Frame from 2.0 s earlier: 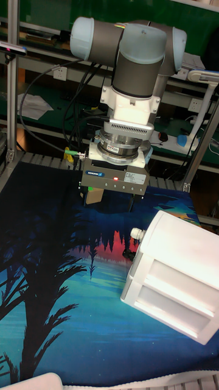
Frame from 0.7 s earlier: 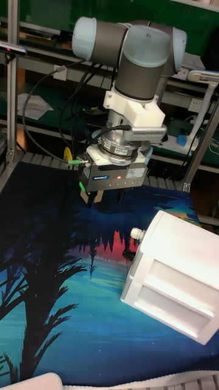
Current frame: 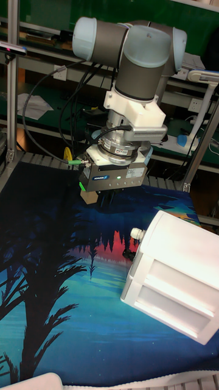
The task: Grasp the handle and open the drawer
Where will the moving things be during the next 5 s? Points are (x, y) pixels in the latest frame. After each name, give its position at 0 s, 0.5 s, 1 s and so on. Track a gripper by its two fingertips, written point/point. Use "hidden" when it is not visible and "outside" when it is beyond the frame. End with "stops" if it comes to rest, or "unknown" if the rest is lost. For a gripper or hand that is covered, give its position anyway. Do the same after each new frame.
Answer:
Schunk two-finger gripper: (101, 206)/(110, 205) (103, 206)/(108, 205) (103, 206)/(107, 205) (103, 206)/(107, 205) (103, 206)/(107, 205) (103, 206)/(106, 205) (103, 206)/(106, 205) (101, 208)/(108, 206) (97, 210)/(112, 207) (93, 212)/(117, 206) (93, 212)/(117, 206)

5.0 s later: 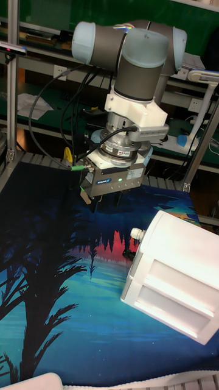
Schunk two-finger gripper: (93, 212)/(117, 206) (93, 212)/(117, 206) (93, 212)/(116, 206) (93, 212)/(116, 206) (93, 212)/(116, 205) (92, 212)/(115, 205) (93, 214)/(114, 204) (93, 216)/(112, 204) (94, 217)/(111, 203) (95, 218)/(109, 203) (96, 220)/(107, 203)

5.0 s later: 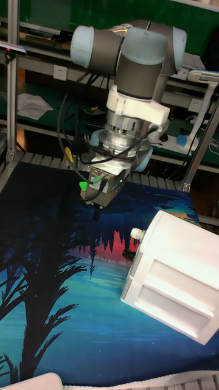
Schunk two-finger gripper: (96, 220)/(107, 203) (96, 218)/(105, 201) (100, 222)/(107, 204) (106, 228)/(112, 210) (111, 235)/(118, 217) (116, 240)/(125, 223) (122, 243)/(130, 225) (125, 243)/(133, 225) (127, 244)/(135, 225) (128, 243)/(136, 225) (130, 241)/(137, 225)

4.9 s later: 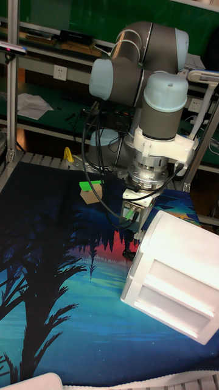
white plastic drawer with white knob: (181, 261) (181, 261) (181, 261) (181, 261) (180, 261) (178, 260) (177, 259) (171, 257) (167, 255) (160, 252) (154, 250)
Schunk two-finger gripper: (130, 242)/(137, 224) (129, 240)/(136, 226) (130, 239)/(135, 227) (131, 239)/(136, 229) (130, 238)/(135, 229) (129, 238)/(133, 228) (127, 238)/(131, 228) (122, 235)/(126, 225) (118, 233)/(123, 223) (111, 230)/(116, 221) (105, 228)/(110, 219)

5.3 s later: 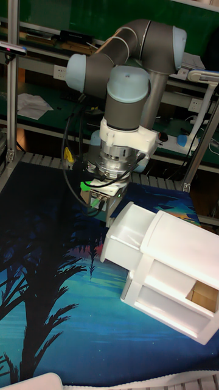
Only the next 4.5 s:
white plastic drawer with white knob: (151, 249) (146, 247) (142, 245) stops
Schunk two-finger gripper: (102, 227)/(107, 218) (97, 225)/(102, 216) (93, 223)/(99, 214) (91, 224)/(98, 212) (88, 225)/(99, 208) (87, 217)/(100, 203) (85, 206)/(101, 195) (86, 201)/(106, 194) (86, 199)/(110, 195) (85, 199)/(110, 197)

